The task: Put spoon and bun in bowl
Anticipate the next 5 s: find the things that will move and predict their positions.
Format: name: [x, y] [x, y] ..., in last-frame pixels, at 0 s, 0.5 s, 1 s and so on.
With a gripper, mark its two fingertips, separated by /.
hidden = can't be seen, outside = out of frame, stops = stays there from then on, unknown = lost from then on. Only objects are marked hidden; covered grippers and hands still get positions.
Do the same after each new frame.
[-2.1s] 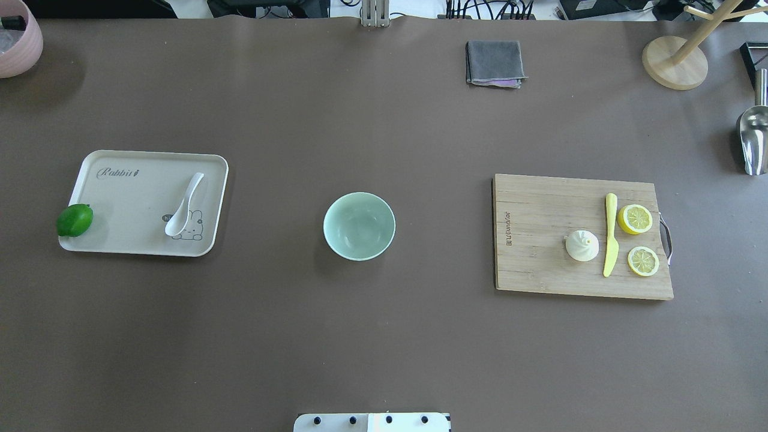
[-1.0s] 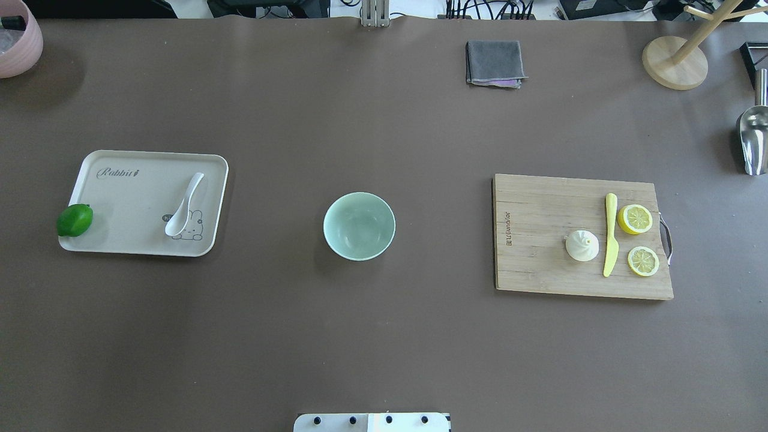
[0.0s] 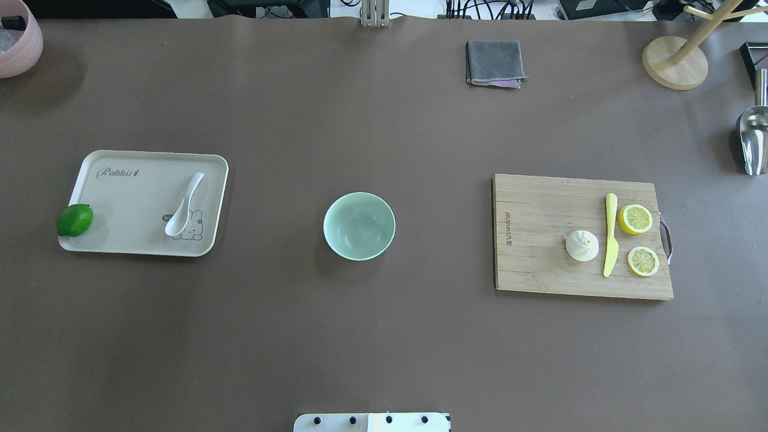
robot's left gripper: outside outside outside outside outside outside/[23, 129] [71, 124]/[112, 135] [122, 137]/[160, 150] [157, 161]/[195, 175] [170, 176]/[206, 190] [174, 185]/[205, 197]
robot's right gripper: outside outside outside outside outside outside outside [749, 157]/outside [706, 156]/[746, 151] [687, 161]/[727, 156] [682, 164]/[722, 159]

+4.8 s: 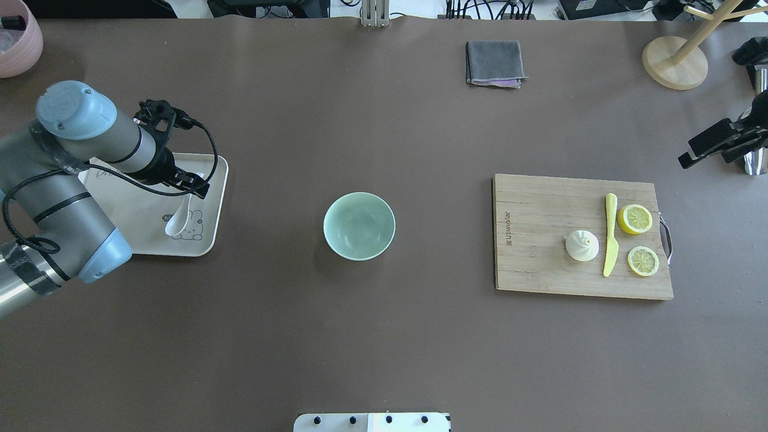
white ceramic spoon: [184, 208] [183, 207] [182, 206] [194, 180] [228, 159] [274, 174] [319, 189] [347, 198] stops
robot's left gripper: [173, 182]/[205, 195] [179, 190]/[204, 199] [189, 195]/[196, 197] [194, 168]/[201, 170] [246, 130]/[253, 130] [311, 154]/[319, 153] [337, 173]/[345, 171] [346, 179]/[354, 178] stops
robot's right gripper: [683, 164]/[723, 158] [681, 165]/[722, 159] [680, 165]/[720, 160] [667, 164]/[709, 161] [643, 176]/[687, 174] [621, 197]/[666, 193] [588, 217]/[634, 212] [566, 225]/[608, 218] [558, 227]/[599, 220] [560, 239]/[601, 232] [573, 253]/[606, 248]

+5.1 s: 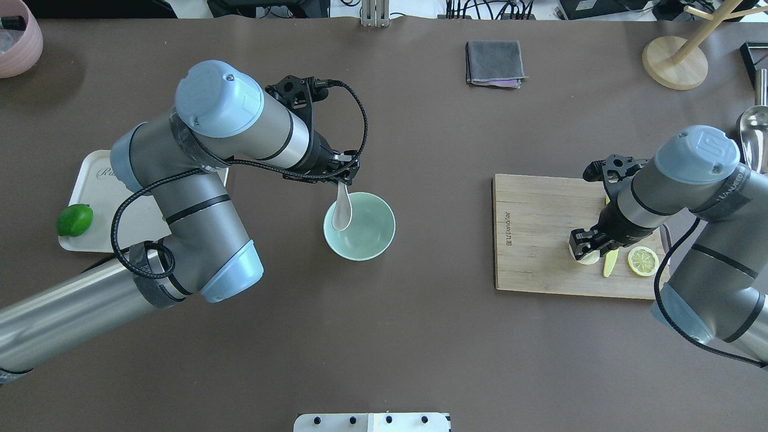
white ceramic spoon: [342, 202] [341, 201] [344, 199] [349, 204] [356, 209] [362, 215] stops
white steamed bun: [584, 248] [573, 241] [556, 224] [531, 217] [504, 213] [477, 209] [435, 215] [389, 224] [344, 233] stops
robot's left gripper: [341, 181]/[349, 181] [341, 180]/[348, 180] [342, 182]/[350, 181] [352, 186]/[360, 185] [352, 203]/[370, 201] [320, 182]/[362, 178] [220, 125]/[261, 134] [140, 92]/[180, 107] [132, 89]/[172, 103] [117, 85]/[157, 99] [38, 86]/[80, 101]
robot's right gripper: [574, 255]/[600, 251] [569, 249]/[581, 247] [552, 225]/[561, 225] [544, 218]/[550, 218] [530, 210]/[536, 210] [488, 206]/[494, 206] [417, 214]/[424, 214] [371, 227]/[377, 227] [349, 244]/[377, 246] [347, 217]/[398, 222] [476, 198]/[528, 192]

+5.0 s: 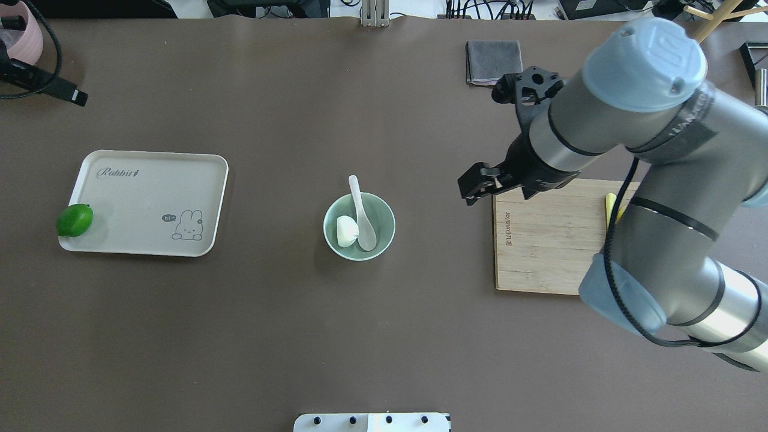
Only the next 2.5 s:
robot's left gripper: [46, 86]/[88, 100] outside/[2, 113] outside outside stops
robot's right gripper: [462, 200]/[514, 195] [594, 173]/[648, 169] [725, 179]/outside outside outside outside

